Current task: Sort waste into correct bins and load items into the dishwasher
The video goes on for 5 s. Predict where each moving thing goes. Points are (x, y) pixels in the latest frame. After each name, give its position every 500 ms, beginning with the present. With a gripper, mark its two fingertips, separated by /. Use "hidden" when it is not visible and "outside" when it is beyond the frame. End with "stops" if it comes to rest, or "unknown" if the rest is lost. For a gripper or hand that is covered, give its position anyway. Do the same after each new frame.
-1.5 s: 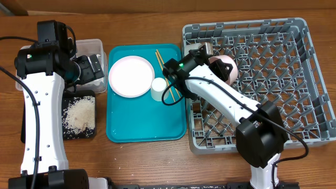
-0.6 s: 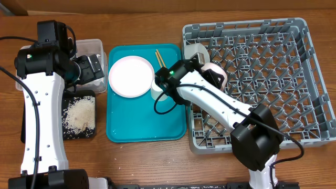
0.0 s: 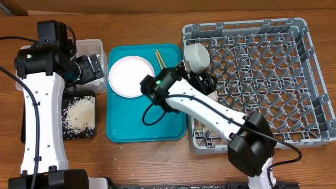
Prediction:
small white cup: hidden hidden hidden (160, 89) (160, 89) (162, 91) (165, 95) (178, 97) (192, 100) (210, 120) (212, 129)
robot's right gripper: (200, 92)/(217, 79) (184, 83)/(210, 77) (159, 76)/(182, 72) (152, 85)/(172, 80) (150, 89)/(169, 84) (152, 88)/(167, 84) (158, 91)/(172, 87) (169, 94)/(184, 89) (187, 93)/(205, 90) (209, 112)/(227, 113) (206, 116)/(222, 117)

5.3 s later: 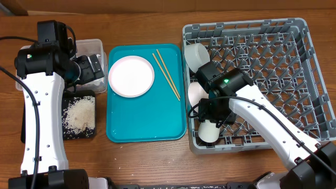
small white cup: (209, 131) (211, 130) (209, 122) (210, 124) stops
pink plate: (131, 77) (131, 77) (131, 77) (131, 77) (131, 77) (131, 77) (131, 77) (131, 77) (140, 82) (145, 97) (162, 72)
robot's right gripper: (204, 120)/(220, 121) (204, 119)/(223, 120) (204, 110)/(223, 111) (204, 118)/(223, 118) (201, 117)/(226, 117) (162, 76)/(182, 75) (151, 81)/(163, 82) (150, 84)/(160, 85) (162, 92)/(164, 92) (169, 98)/(169, 98) (193, 70)/(193, 70)

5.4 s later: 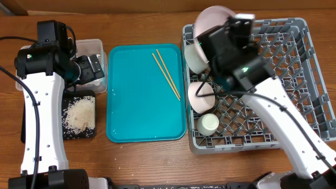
pink plate: (216, 35) (242, 23) (235, 33) (235, 38) (238, 40) (238, 41) (237, 41) (237, 41) (237, 41) (231, 48) (229, 50)
robot's right gripper: (250, 43)/(250, 43) (266, 32)/(266, 32) (257, 39)/(258, 39) (255, 43)/(255, 43) (247, 46)/(256, 46) (241, 47)/(250, 48) (237, 41)/(247, 43) (283, 29)/(292, 35) (258, 35)/(265, 41) (247, 34)/(253, 38) (236, 23)/(251, 27)

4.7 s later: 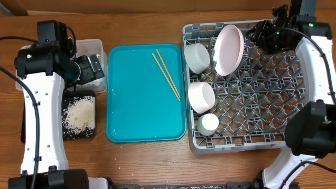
wooden chopstick: (166, 77) (166, 77) (166, 77) (166, 77) (166, 77) (164, 78) (166, 80) (166, 84) (165, 85) (166, 85) (169, 89)
wooden chopstick: (169, 74) (169, 74) (169, 74) (169, 74) (168, 74) (166, 75) (169, 77) (172, 79) stops
robot's right gripper: (245, 35)/(255, 41) (208, 32)/(224, 31) (165, 67)/(179, 61) (164, 77)/(177, 72) (162, 83)/(172, 78) (167, 88)/(171, 86) (172, 97)/(173, 97) (172, 91)/(173, 91) (159, 77)/(169, 74) (160, 83)/(169, 80) (166, 85)/(167, 85)

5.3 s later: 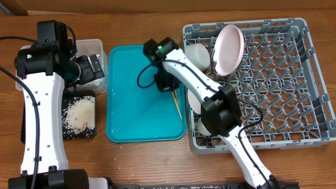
wooden chopstick: (173, 93) (175, 73) (220, 87) (225, 99) (221, 104) (220, 104) hidden hidden hidden hidden hidden
robot's right gripper: (173, 90)/(173, 90) (170, 61)/(170, 61) (220, 78)/(220, 78) (229, 98)/(239, 98) (220, 90)/(230, 90) (163, 84)/(176, 80) (169, 83)/(179, 80) (169, 87)/(176, 85) (170, 88)/(177, 85) (165, 79)/(173, 75) (160, 74)/(169, 68)

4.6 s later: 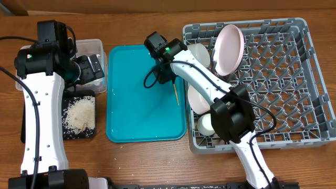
wooden chopstick: (173, 79) (173, 79) (173, 79) (166, 81) (160, 83) (162, 66) (177, 35) (231, 89) (225, 105) (220, 104) (220, 104)
robot's right gripper: (164, 78)/(172, 73) (160, 75)/(169, 69) (165, 81)/(174, 75) (161, 93)/(169, 90) (166, 95)/(166, 95) (167, 79)/(167, 79) (188, 71)/(188, 71) (231, 98)/(231, 98) (223, 107)/(238, 107) (226, 100)/(242, 100) (222, 93)/(255, 93)

